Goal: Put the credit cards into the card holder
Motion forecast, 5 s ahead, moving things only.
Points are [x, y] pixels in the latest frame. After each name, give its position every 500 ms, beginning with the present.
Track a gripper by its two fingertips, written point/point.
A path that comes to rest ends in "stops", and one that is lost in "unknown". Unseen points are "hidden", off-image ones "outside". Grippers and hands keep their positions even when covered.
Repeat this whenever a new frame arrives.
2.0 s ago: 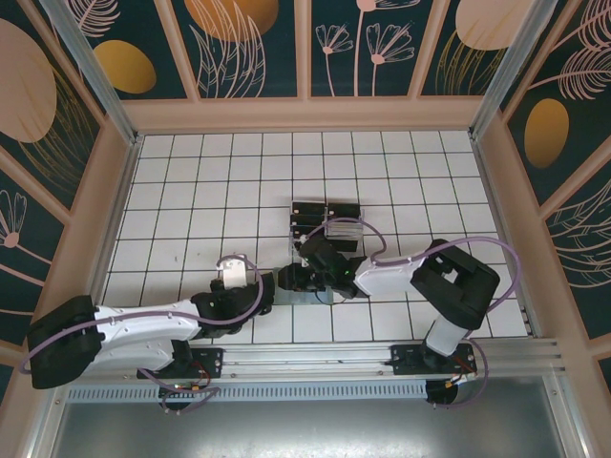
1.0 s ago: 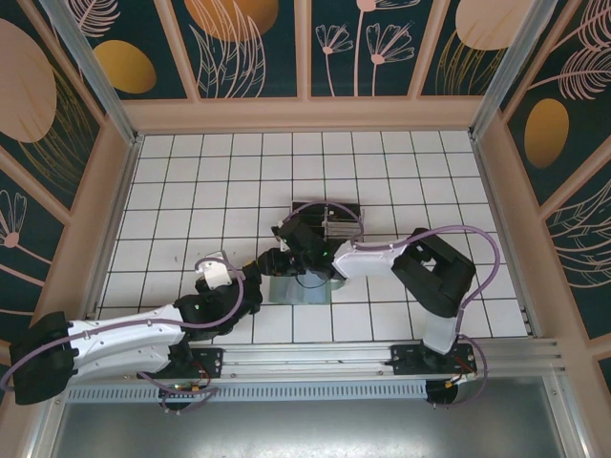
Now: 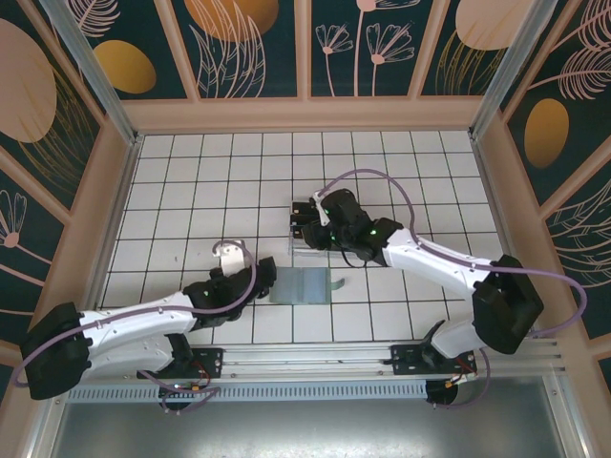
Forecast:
black credit card: [307, 245] hidden hidden hidden hidden hidden hidden hidden hidden hidden [304, 230]
robot's left gripper: [232, 266]/[265, 259] [224, 243]/[257, 233] [224, 239]/[254, 229] [226, 237]/[255, 227] stops
robot's right gripper: [307, 231]/[318, 227] [306, 246]/[314, 238] [302, 252]/[309, 243] [308, 249]/[315, 241] [309, 248]/[316, 241] [309, 252]/[316, 245] [313, 251]/[318, 244] [315, 240]/[317, 237] [311, 232]/[314, 229] [309, 230]/[313, 227] [309, 227]/[309, 227]

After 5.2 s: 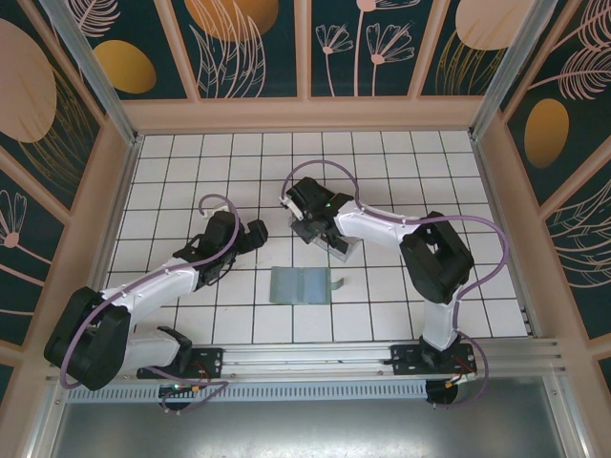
black credit card: [304, 230] [297, 221] [304, 242] [312, 261] [314, 266] [313, 271] [311, 276] [308, 281] [307, 283] stops
robot's left gripper: [230, 238]/[259, 227] [229, 238]/[258, 228] [236, 263]/[266, 258] [245, 270]/[276, 271] [245, 272]/[277, 274] [245, 273]/[277, 275] stops
robot's right gripper: [306, 223]/[306, 223] [296, 209]/[296, 208] [315, 257]/[315, 257] [318, 266]/[318, 266] [320, 269]/[320, 269] [319, 275]/[319, 275] [316, 278]/[316, 278] [315, 283]/[315, 283] [311, 287]/[311, 287] stops

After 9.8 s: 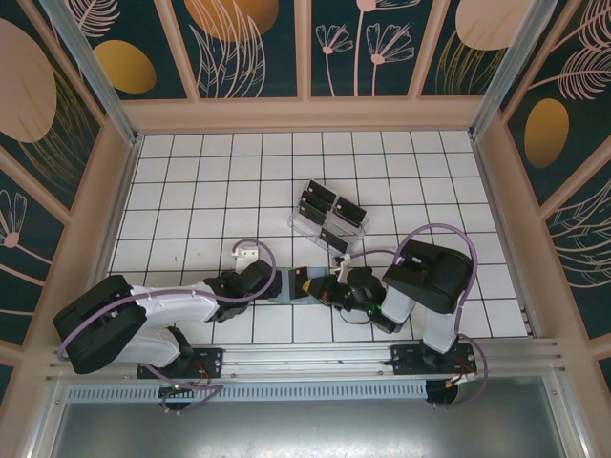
green card holder wallet: [302, 285] [302, 285] [302, 285] [302, 285] [305, 286] [306, 287] [301, 288] [300, 287] [312, 280] stops
robot's right gripper: [305, 285]/[305, 285] [297, 276]/[304, 279] [294, 277]/[303, 280] [296, 279]/[307, 280] [298, 280]/[312, 281] [298, 280]/[313, 281] [289, 284]/[304, 284] [295, 282]/[309, 282] [308, 272]/[322, 274] stops

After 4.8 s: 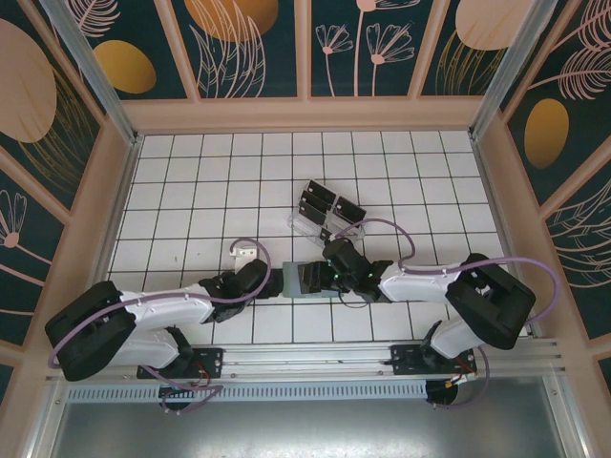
black credit card: [308, 279] [308, 279] [308, 279] [303, 279] [299, 280] [299, 280] [298, 280] [294, 280] stops
robot's left gripper: [243, 275]/[275, 274] [247, 276]/[278, 276] [246, 275]/[278, 275] [246, 274]/[278, 274] [246, 274]/[278, 274] [240, 277]/[273, 278] [240, 277]/[273, 278] [240, 277]/[273, 278] [240, 276]/[272, 277] [234, 274]/[268, 274] [231, 278]/[264, 277]
robot's right gripper: [307, 274]/[320, 276] [308, 276]/[321, 278] [307, 276]/[320, 278] [301, 277]/[314, 279] [298, 278]/[311, 279] [301, 278]/[313, 278] [302, 280]/[312, 281] [297, 281]/[304, 282] [292, 282]/[302, 282] [292, 271]/[303, 271] [294, 276]/[305, 277]

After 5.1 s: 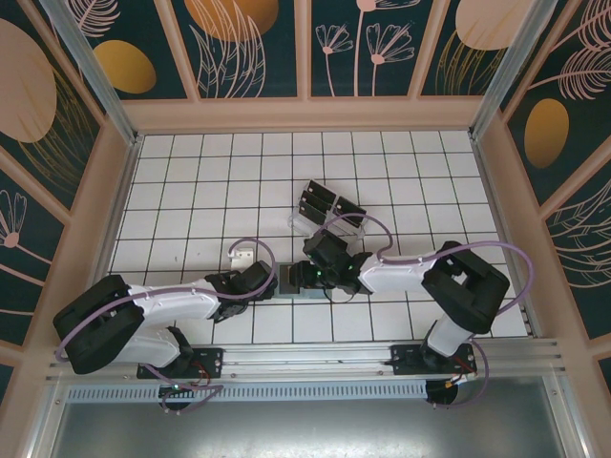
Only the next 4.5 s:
robot's left gripper: [231, 279]/[264, 278] [232, 278]/[265, 278] [232, 278]/[265, 277] [232, 278]/[265, 277] [232, 278]/[265, 277] [232, 278]/[265, 277] [232, 277]/[265, 276] [232, 266]/[266, 265] [236, 262]/[270, 258] [236, 271]/[270, 267]
robot's right gripper: [293, 276]/[304, 277] [287, 275]/[297, 275] [287, 270]/[298, 270] [292, 272]/[302, 272] [291, 274]/[302, 275] [288, 273]/[299, 274] [287, 272]/[299, 273] [293, 251]/[306, 252] [308, 260]/[320, 259] [297, 273]/[310, 272]

